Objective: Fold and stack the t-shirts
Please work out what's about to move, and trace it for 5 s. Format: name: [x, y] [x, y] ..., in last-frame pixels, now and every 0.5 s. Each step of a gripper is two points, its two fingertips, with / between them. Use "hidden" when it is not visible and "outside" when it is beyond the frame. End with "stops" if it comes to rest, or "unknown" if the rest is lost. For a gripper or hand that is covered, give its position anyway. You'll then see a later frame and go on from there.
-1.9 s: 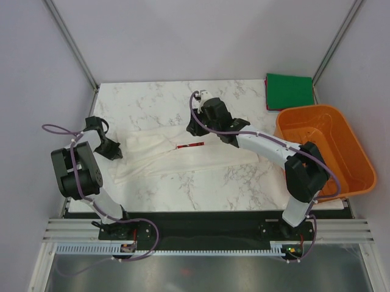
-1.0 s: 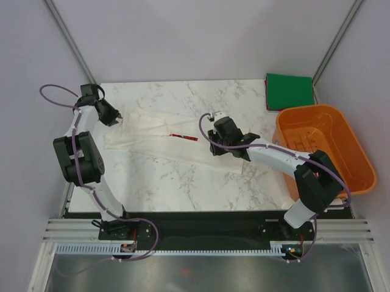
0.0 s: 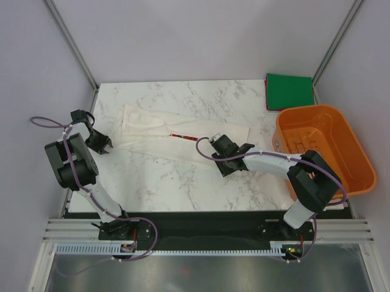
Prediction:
white t-shirt: [179, 138] [179, 137] [179, 137] [177, 139] [177, 142] [177, 143] [185, 139] [193, 142] [193, 142] [193, 140] [188, 137]
robot's left gripper: [108, 152]/[111, 147] [111, 141]/[111, 141] [112, 131]/[112, 131] [104, 132]/[106, 129] [107, 119]/[111, 116] [131, 128]/[134, 126] [142, 108]/[145, 106] [150, 109]/[158, 103] [164, 144]/[168, 141] [173, 139]/[175, 138] [170, 132]/[171, 131]
robot's right gripper: [223, 172]/[230, 168] [229, 169]/[229, 169] [225, 173]/[225, 173] [218, 180]/[218, 180] [213, 193]/[217, 191] [208, 180]/[215, 176] [217, 162]/[226, 160] [223, 146]/[233, 144] [225, 148]/[231, 146] [227, 154]/[232, 152] [225, 152]/[232, 150]

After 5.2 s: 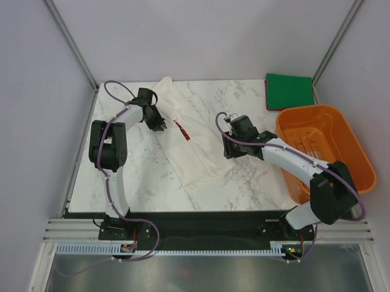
white t-shirt: [183, 135] [183, 135] [183, 135] [184, 137] [186, 149] stops
robot's left gripper: [164, 129]/[167, 128] [164, 132]/[171, 128] [171, 173]/[178, 169] [173, 185]/[180, 181] [167, 194]/[175, 191] [168, 200]/[175, 196] [174, 204]/[178, 202] [175, 207]/[181, 204] [171, 210]/[175, 208] stops
robot's right gripper: [224, 155]/[232, 153] [226, 157]/[233, 156] [231, 157]/[236, 156] [233, 163]/[233, 163] [230, 186]/[232, 186] [230, 188]/[234, 188] [231, 190]/[231, 190] [231, 191]/[232, 191] [230, 191]/[233, 191] [230, 194]/[234, 194] [233, 196]/[233, 196]

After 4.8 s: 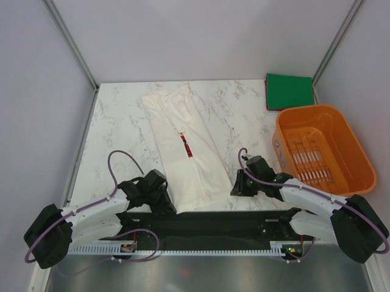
white t-shirt: [186, 150] [186, 150] [186, 150] [186, 150] [187, 151] [187, 151] [183, 142] [182, 131] [181, 127] [180, 125] [179, 124]
robot's left gripper: [172, 212]/[175, 211] [173, 213]/[177, 211] [174, 210]/[178, 207] [173, 211]/[177, 209] [177, 211]/[178, 210] [179, 208]/[179, 208] [174, 187]/[174, 187] [166, 153]/[166, 153] [163, 138]/[163, 138] [161, 134]/[161, 134] [159, 133]/[159, 133]
robot's right gripper: [231, 194]/[234, 195] [233, 196]/[233, 196] [233, 196]/[233, 196] [233, 196]/[233, 196] [233, 197]/[233, 197] [233, 197]/[233, 197] [220, 171]/[220, 171] [208, 130]/[208, 130] [205, 119]/[205, 119] [204, 112]/[204, 112] [202, 113]/[202, 113]

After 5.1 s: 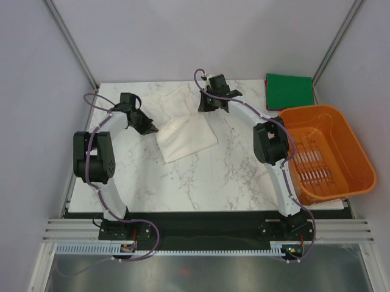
white t-shirt: [179, 123] [179, 123] [179, 123] [179, 123] [181, 125] [188, 132] [201, 147] stops
robot's left gripper: [157, 130]/[157, 130] [151, 137]/[158, 130] [162, 154]/[170, 149] [161, 152]/[168, 146] [170, 162]/[178, 156] [163, 157]/[173, 152] [167, 184]/[176, 181] [179, 150]/[182, 148] [179, 133]/[183, 130] [177, 125]/[181, 122] [179, 115]/[184, 112]
robot's right gripper: [200, 110]/[200, 110] [209, 119]/[214, 118] [214, 139]/[219, 138] [216, 135]/[221, 133] [215, 144]/[218, 143] [226, 160]/[226, 160] [231, 185]/[234, 185] [229, 164]/[230, 164] [235, 172]/[236, 172] [231, 172]/[233, 172] [231, 146]/[234, 146]

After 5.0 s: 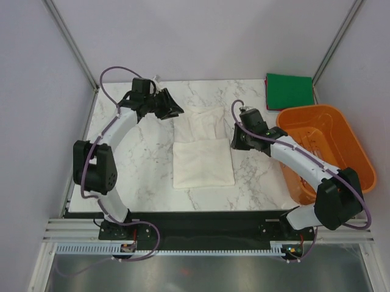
robot's left gripper: [179, 115]/[184, 112] [178, 172]/[185, 169] [169, 185]/[177, 182] [162, 176]/[166, 175] [178, 167]/[184, 165] [211, 179]/[215, 179] [218, 186]/[222, 186] [219, 185]/[223, 185] [218, 177]/[225, 177] [162, 159]/[167, 155] [159, 178]/[166, 173]
robot's right gripper: [231, 146]/[234, 146] [232, 168]/[238, 168] [230, 183]/[233, 183] [224, 190]/[229, 190] [224, 134]/[230, 135] [230, 114]/[234, 116] [231, 115]/[234, 117] [229, 108]/[233, 110] [229, 104]/[237, 106] [218, 159]/[227, 161] [226, 184]/[234, 187]

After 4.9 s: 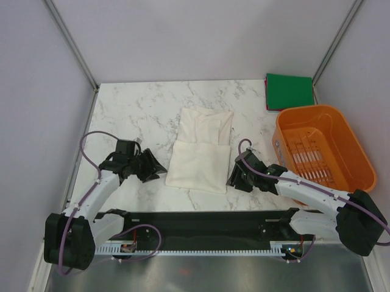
white t-shirt: [200, 151] [200, 151] [200, 151] [200, 151] [205, 153] [208, 156] [208, 146] [209, 136] [209, 126] [208, 118] [209, 115]
robot's left gripper: [159, 176]/[166, 171] [163, 187]/[169, 182] [164, 187]/[169, 183] [166, 185]/[168, 183] [173, 185]/[173, 185] [176, 188]/[176, 188] [180, 163]/[180, 163] [183, 122]/[183, 122] [187, 102]/[187, 102] [186, 95]/[186, 95] [175, 93]/[182, 88]
robot's right gripper: [227, 184]/[235, 187] [223, 191]/[230, 194] [224, 190]/[228, 192] [220, 191]/[225, 193] [229, 195]/[229, 195] [234, 197]/[234, 197] [235, 173]/[235, 173] [237, 133]/[237, 133] [237, 112]/[237, 112] [235, 102]/[235, 102] [234, 99]/[244, 99]

